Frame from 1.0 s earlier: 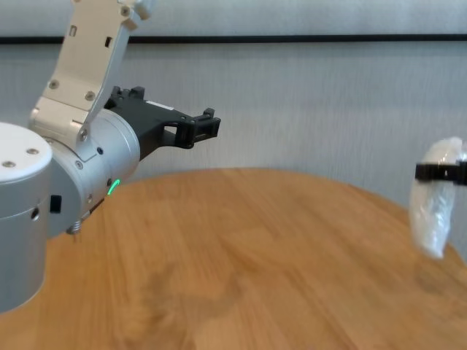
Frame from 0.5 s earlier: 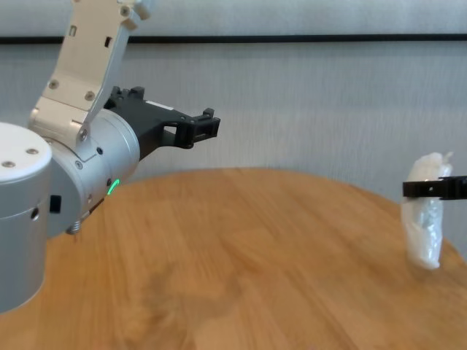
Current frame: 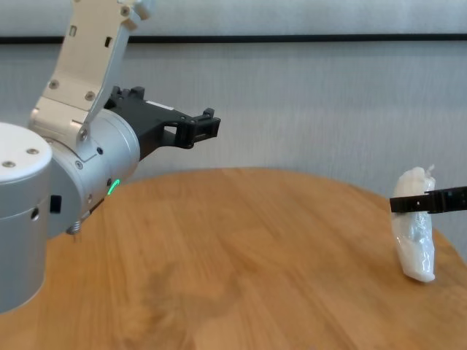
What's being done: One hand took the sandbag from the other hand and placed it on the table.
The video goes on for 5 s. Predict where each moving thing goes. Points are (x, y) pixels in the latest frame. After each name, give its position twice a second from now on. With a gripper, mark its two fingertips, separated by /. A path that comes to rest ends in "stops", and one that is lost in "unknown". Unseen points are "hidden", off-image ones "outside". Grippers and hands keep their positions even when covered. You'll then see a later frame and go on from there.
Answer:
white plastic-wrapped sandbag: (414, 224) (413, 223) (413, 228) (414, 233) (414, 238) (424, 239) (421, 239) stops
robot's right gripper: (378, 201)/(403, 199) (375, 203)/(402, 201) (372, 202)/(407, 199) (370, 201)/(409, 198) (370, 201)/(409, 198) (370, 200)/(409, 198) (356, 185)/(395, 181) (307, 145)/(346, 134) (252, 123)/(293, 108) (227, 118)/(270, 101) (224, 117)/(267, 100)

